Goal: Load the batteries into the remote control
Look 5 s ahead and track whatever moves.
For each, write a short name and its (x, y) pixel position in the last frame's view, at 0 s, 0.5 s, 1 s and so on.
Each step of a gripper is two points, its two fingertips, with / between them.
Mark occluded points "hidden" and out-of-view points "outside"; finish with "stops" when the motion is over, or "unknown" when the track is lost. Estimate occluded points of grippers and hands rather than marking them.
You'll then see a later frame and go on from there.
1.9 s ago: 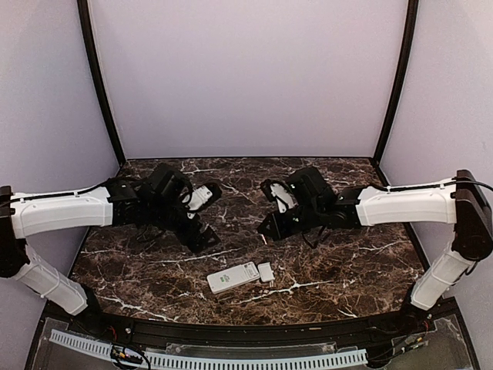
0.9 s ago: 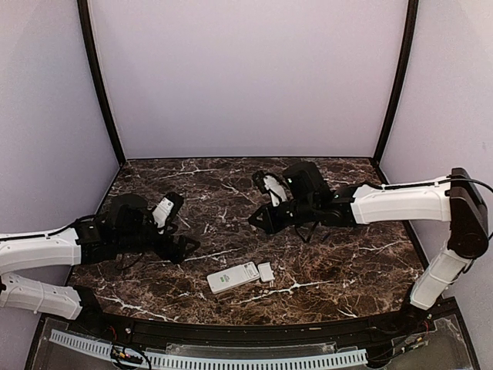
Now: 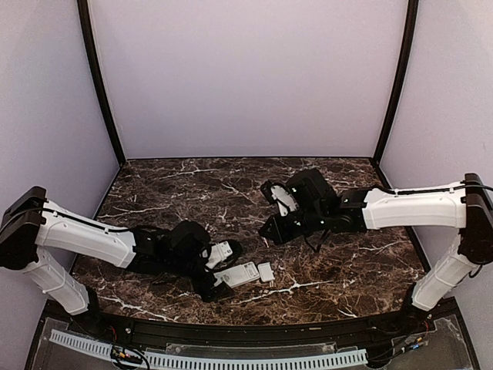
white remote control: (233, 277) (233, 277) (234, 276) (242, 272) (259, 281) (269, 287) stops
small white battery cover: (266, 272) (266, 272) (267, 272) (271, 271) hidden hidden (294, 266) stops
small battery: (266, 242) (270, 247) (273, 240) (292, 228) (302, 231) (308, 240) (302, 258) (291, 273) (287, 281) stops
robot's left gripper: (219, 264)/(232, 292) (225, 262)/(235, 290) (229, 262)/(237, 283) (239, 266)/(244, 282) (268, 277)/(273, 294) (261, 281)/(266, 313) (253, 280)/(258, 307) (251, 286)/(254, 302) stops
robot's right gripper: (260, 233)/(261, 233) (264, 239)/(265, 238) (264, 231)/(265, 230) (287, 219)/(289, 219) (303, 219)/(304, 219) (305, 232)/(306, 231) (297, 253)/(298, 253) (285, 266)/(286, 266) (285, 274)/(286, 274) (283, 271)/(285, 270) (284, 275)/(285, 274)

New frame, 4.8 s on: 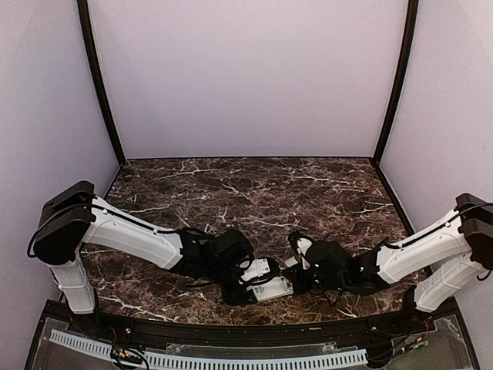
robot's left gripper: (251, 286)/(255, 303) (251, 286)/(255, 303) (251, 286)/(255, 303) (250, 286)/(254, 303) (249, 286)/(254, 303) (249, 286)/(254, 303) (249, 286)/(254, 303) (249, 285)/(254, 304) (246, 284)/(251, 307) (238, 282)/(244, 307) (235, 280)/(241, 306)
robot's right gripper: (284, 273)/(286, 272) (286, 276)/(287, 275) (283, 279)/(284, 278) (286, 279)/(287, 278) (287, 280)/(288, 279) (287, 281)/(291, 279) (301, 241)/(308, 240) (326, 231)/(339, 232) (322, 234)/(334, 235) (323, 237)/(329, 238) (326, 239)/(328, 239)

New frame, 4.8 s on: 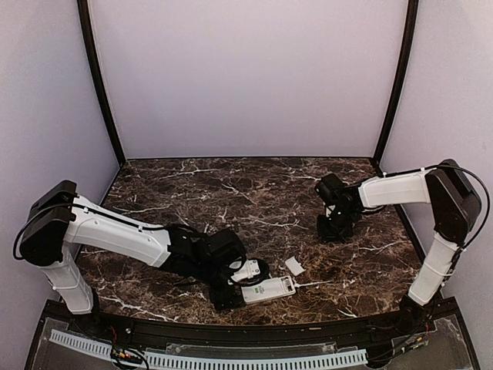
robot's left gripper: (236, 281)/(242, 306) (232, 274)/(238, 300) (234, 265)/(241, 294) (237, 275)/(245, 307) (239, 280)/(246, 309) (241, 281)/(247, 309) stops
robot's right gripper: (323, 239)/(329, 239) (325, 240)/(326, 240) (305, 254)/(306, 254) (296, 287)/(297, 287) (290, 293)/(291, 293) (287, 288)/(289, 288) (287, 287)/(288, 287) (288, 288)/(289, 288) (286, 288)/(292, 288) (271, 261)/(281, 256) (296, 294)/(294, 286)

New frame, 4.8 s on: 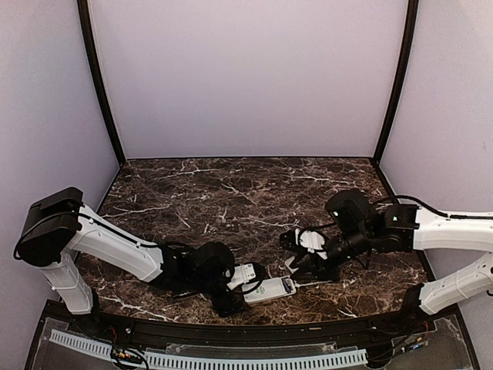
robot's right gripper: (291, 278)/(291, 268) (291, 292)/(288, 284) (293, 295)/(290, 288) (290, 292)/(289, 289) (290, 293)/(289, 291) (289, 292)/(288, 290) (289, 293)/(287, 290) (289, 292)/(287, 289) (289, 291)/(288, 289) (288, 291)/(288, 289) (278, 283)/(278, 282)

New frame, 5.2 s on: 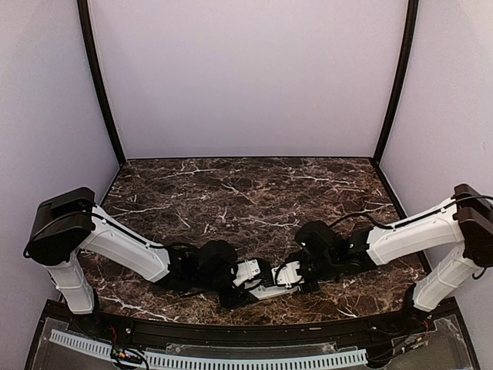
small white battery cover: hidden hidden (294, 266) (294, 266) (294, 266) (294, 266) (279, 253) (265, 256) (258, 261) (254, 266) (252, 264)
robot's left gripper: (251, 285)/(256, 303) (251, 286)/(255, 304) (245, 281)/(251, 310) (223, 257)/(237, 289) (212, 252)/(229, 284) (212, 252)/(228, 283) (209, 245)/(225, 279) (221, 220)/(222, 261) (246, 242)/(240, 268) (249, 251)/(245, 267) (247, 262)/(245, 268)
robot's right gripper: (279, 283)/(278, 281) (294, 246)/(295, 239) (298, 211)/(304, 209) (288, 262)/(294, 259) (287, 268)/(290, 266) (290, 268)/(290, 268) (278, 256)/(278, 256) (263, 255)/(263, 255) (256, 272)/(256, 272) (252, 269)/(252, 269) (251, 270)/(251, 270)

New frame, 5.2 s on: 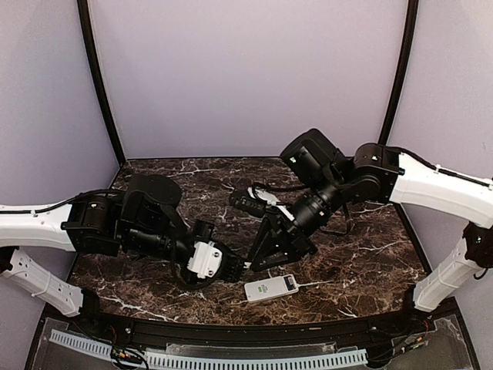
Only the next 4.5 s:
small white battery cover: (251, 264) (254, 254) (251, 251) (249, 254) (248, 250) (247, 246) hidden (337, 186) stops
robot's left gripper: (247, 262)/(245, 267) (248, 252)/(248, 257) (244, 256)/(245, 260) (244, 256)/(244, 260) (241, 256)/(241, 260) (236, 229)/(239, 253) (222, 225)/(229, 250) (217, 214)/(230, 249) stops
robot's right gripper: (252, 270)/(250, 261) (271, 255)/(266, 232) (255, 256)/(252, 245) (254, 256)/(252, 249) (252, 256)/(251, 254) (253, 245)/(253, 245) (289, 208)/(291, 206) (327, 166)/(346, 166) (328, 184)/(344, 181) (330, 189)/(341, 187)

